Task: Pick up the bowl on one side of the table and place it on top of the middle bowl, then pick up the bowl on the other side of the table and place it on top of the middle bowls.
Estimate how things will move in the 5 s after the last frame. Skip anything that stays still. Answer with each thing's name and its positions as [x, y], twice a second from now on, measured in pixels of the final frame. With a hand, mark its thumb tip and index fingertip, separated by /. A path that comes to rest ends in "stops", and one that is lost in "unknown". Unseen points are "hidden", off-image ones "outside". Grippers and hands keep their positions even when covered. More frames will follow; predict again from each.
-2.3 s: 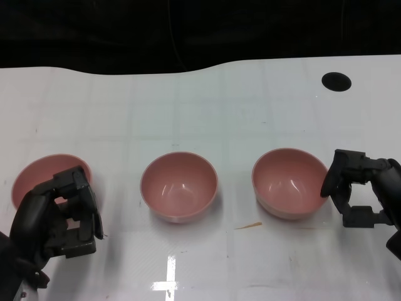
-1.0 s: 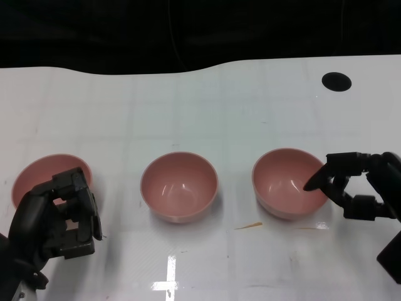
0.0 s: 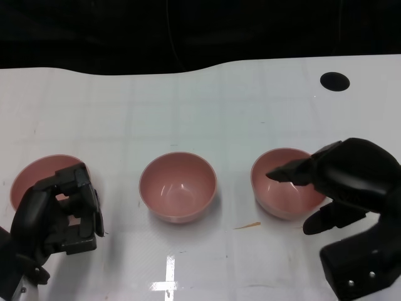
pink bowl: [291, 184] [291, 184] [290, 184] [283, 182] [268, 177] [272, 167] [278, 156] [267, 144] [231, 128] [198, 122] [172, 144]
right robot hand: [305, 230]/[267, 175] [297, 228]/[259, 178] [289, 228]/[254, 184] [281, 225]/[253, 188] [271, 218]/[259, 199] [272, 205]/[263, 187] [274, 191]/[266, 173] [266, 185]/[257, 167] [238, 173]/[225, 155] [212, 167]/[196, 151] [192, 186]/[174, 172]

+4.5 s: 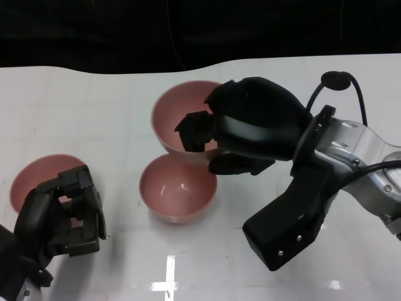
pink bowl: [195, 122] [170, 145] [173, 150] [179, 156] [177, 161] [175, 167] [173, 176] [176, 178] [176, 175] [179, 172] [182, 172]
right robot hand: [211, 167]/[194, 150] [191, 187]/[172, 173] [192, 191]/[174, 178] [195, 196]/[178, 182] [193, 200]/[175, 187] [190, 205]/[172, 193] [186, 215]/[164, 202] [187, 217]/[165, 204] [188, 214]/[165, 202] [190, 211]/[168, 200] [193, 212]/[171, 201]

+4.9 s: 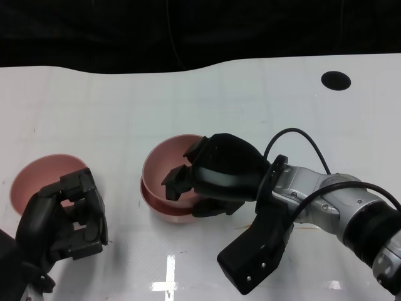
pink bowl: [183, 172] [180, 175] [179, 180] [182, 182] [185, 183] [187, 184] stops
pink bowl: [179, 187] [179, 187] [179, 187] [182, 188] [185, 189] [187, 190] stops
left robot hand: [92, 209]/[103, 213] [91, 210]/[103, 213] [92, 207]/[103, 211] [93, 206]/[104, 212] [93, 206]/[104, 212] [93, 206]/[105, 213] [93, 205]/[104, 212] [92, 204]/[103, 210] [92, 203]/[102, 208] [90, 202]/[101, 207] [89, 201]/[99, 206]
right robot hand: [193, 211]/[172, 200] [191, 215]/[170, 203] [190, 219]/[169, 207] [187, 219]/[170, 208] [184, 219]/[172, 208] [183, 218]/[174, 209] [187, 211]/[177, 204] [195, 196]/[182, 189] [202, 180]/[187, 175] [231, 176]/[214, 171] [273, 178]/[255, 173]

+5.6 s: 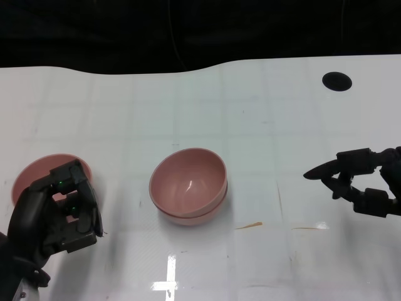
left robot hand: [86, 200]/[96, 204] [86, 196]/[98, 201] [84, 185]/[103, 185] [75, 210]/[97, 169] [65, 225]/[83, 165] [55, 221]/[67, 166] [60, 215]/[60, 165] [70, 217]/[72, 170] [78, 224]/[90, 179] [75, 222]/[88, 179] [72, 222]/[85, 182]
right robot hand: [323, 180]/[305, 176] [326, 180]/[310, 181] [328, 179]/[312, 184] [327, 179]/[312, 184] [326, 182]/[310, 187] [324, 184]/[309, 190] [322, 186]/[307, 192] [321, 188]/[305, 194] stops

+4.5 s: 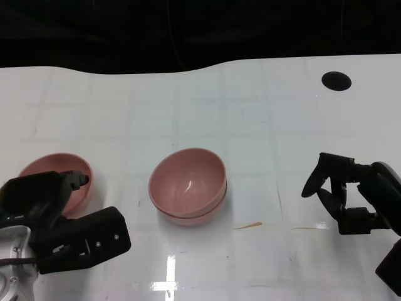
pink bowl: [54, 187] [54, 187] [55, 188] [62, 187] [70, 183] [76, 179] [79, 176] [78, 169] [75, 158] [79, 143] [101, 145]
left robot hand: [75, 222]/[88, 179] [72, 222]/[85, 182] [70, 223]/[89, 189] [71, 220]/[94, 191] [72, 215]/[95, 191] [77, 213]/[86, 187] [80, 213]/[85, 185] [71, 205]/[81, 181] [60, 190]/[73, 169] [53, 175]/[75, 155] [69, 173]/[98, 160]

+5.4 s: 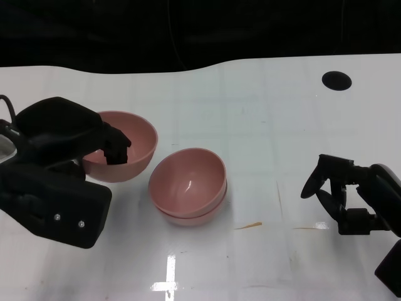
pink bowl: [118, 147] [133, 148] [134, 139] [139, 136] [153, 138] [168, 137] [179, 138] [189, 139] [189, 145] [188, 153] [185, 158]
left robot hand: [81, 172]/[117, 163] [96, 179]/[129, 169] [98, 174]/[131, 164] [103, 172]/[138, 162] [118, 175]/[154, 167] [135, 179]/[168, 170] [146, 178]/[176, 169] [157, 178]/[185, 167] [157, 185]/[184, 175] [157, 193]/[183, 181] [157, 198]/[182, 184]

